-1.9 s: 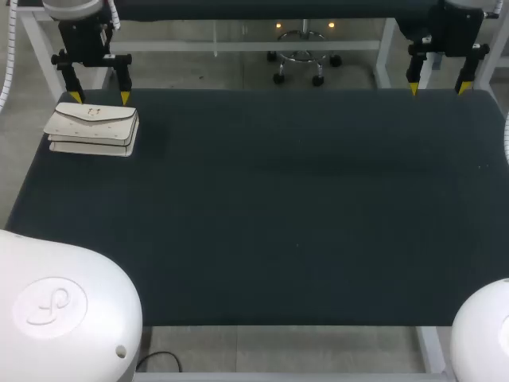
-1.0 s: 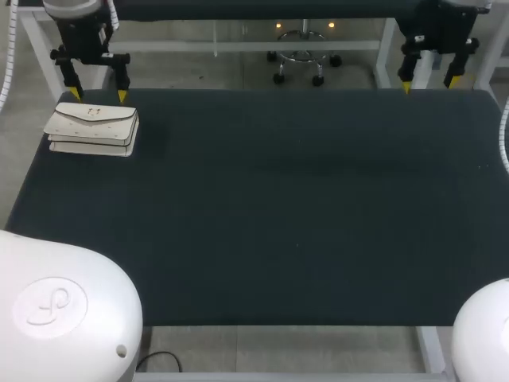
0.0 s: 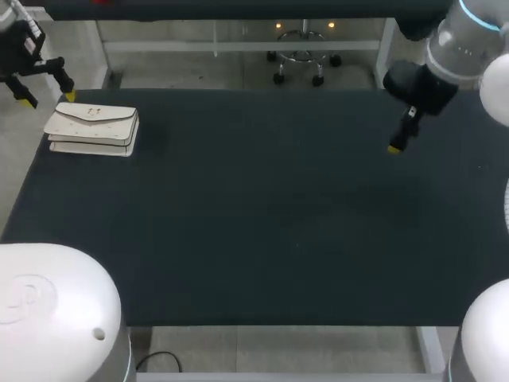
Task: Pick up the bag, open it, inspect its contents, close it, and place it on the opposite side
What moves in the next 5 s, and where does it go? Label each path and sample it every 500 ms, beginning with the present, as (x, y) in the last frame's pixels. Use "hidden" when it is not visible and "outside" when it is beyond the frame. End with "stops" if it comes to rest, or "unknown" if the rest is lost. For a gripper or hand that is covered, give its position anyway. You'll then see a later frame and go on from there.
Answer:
white handbag: (93, 129) (93, 129) (93, 129) (93, 129) (93, 129) (93, 129) (93, 129) (93, 129) (101, 132) (117, 137) (125, 147)
robot's left gripper: (51, 99) (48, 103) (46, 102) (44, 102) (41, 105) (38, 116) (45, 116) (50, 121) (57, 125) (75, 128) (84, 142)
robot's right gripper: (402, 131) (399, 139) (376, 156) (370, 156) (365, 158) stops

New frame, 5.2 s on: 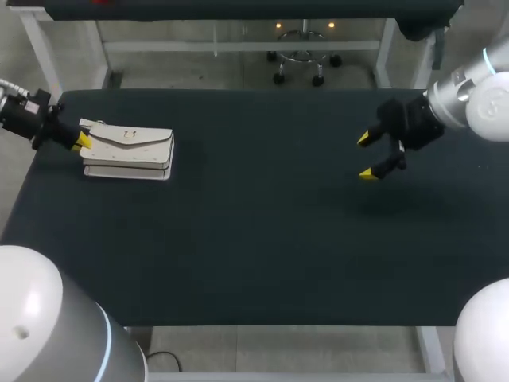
white handbag: (127, 151) (127, 152) (137, 157) (164, 166) (193, 172) (209, 178) (208, 177) (208, 177) (208, 177) (210, 178) (216, 181)
robot's left gripper: (85, 145) (84, 146) (91, 152) (122, 163) (151, 173) (166, 175) (155, 170) (159, 165) (164, 167) (168, 171) (173, 176)

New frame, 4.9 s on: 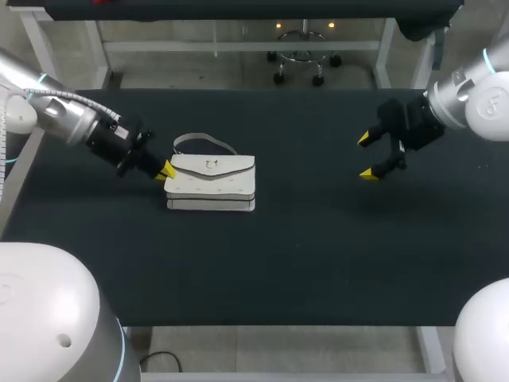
white handbag: (210, 179) (239, 186) (255, 185) (271, 183) (282, 181) stops
robot's left gripper: (169, 174) (197, 179) (215, 179) (230, 176) (240, 176) (243, 176) (230, 170) (210, 159) (207, 146) (205, 143) (207, 138)
robot's right gripper: (366, 157) (366, 157) (366, 157) (366, 157) (366, 157) (366, 157) (365, 155) (354, 148) (345, 152) (340, 153) (334, 153)

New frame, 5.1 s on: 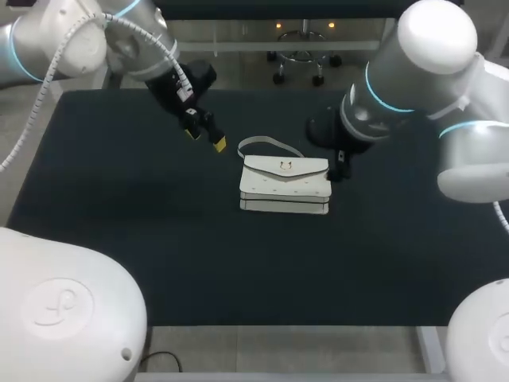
robot's left gripper: (207, 137) (208, 129) (214, 126) (220, 126) (218, 131) (223, 131) (228, 132) (236, 137) (238, 142) (247, 154) (255, 160)
robot's right gripper: (332, 153) (326, 159) (326, 175) (316, 182) (310, 185) (314, 188) (313, 189) (308, 191) stops

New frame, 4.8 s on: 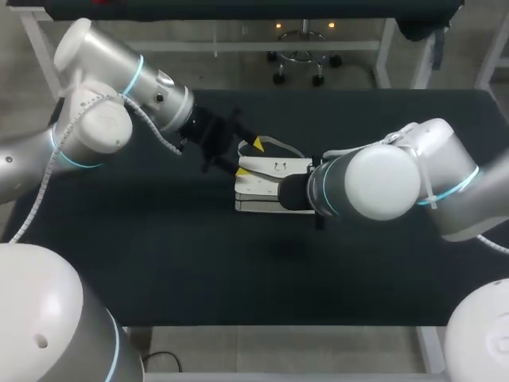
robot's left gripper: (252, 159) (259, 163) (263, 167) (267, 164) (264, 148) (261, 139) (261, 149) (269, 151) stops

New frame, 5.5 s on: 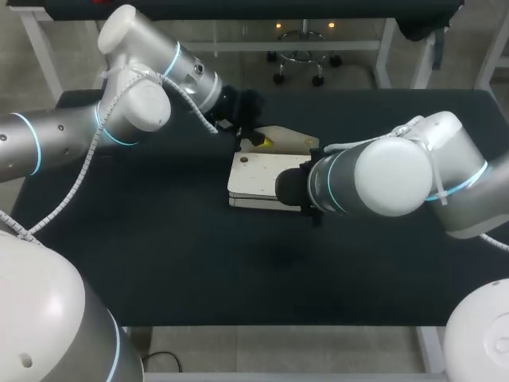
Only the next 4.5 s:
white handbag: (274, 170) (271, 169) (271, 170) (273, 160) (271, 151) (270, 157) (269, 160) (268, 160) (268, 158) (269, 156)
robot's left gripper: (269, 140) (266, 137) (266, 137) (270, 125) (266, 110) (262, 114) (261, 118) stops
robot's right gripper: (303, 187) (310, 182) (310, 172) (309, 161) (308, 142) (300, 137) (292, 140) (294, 141) (293, 146) (293, 155)

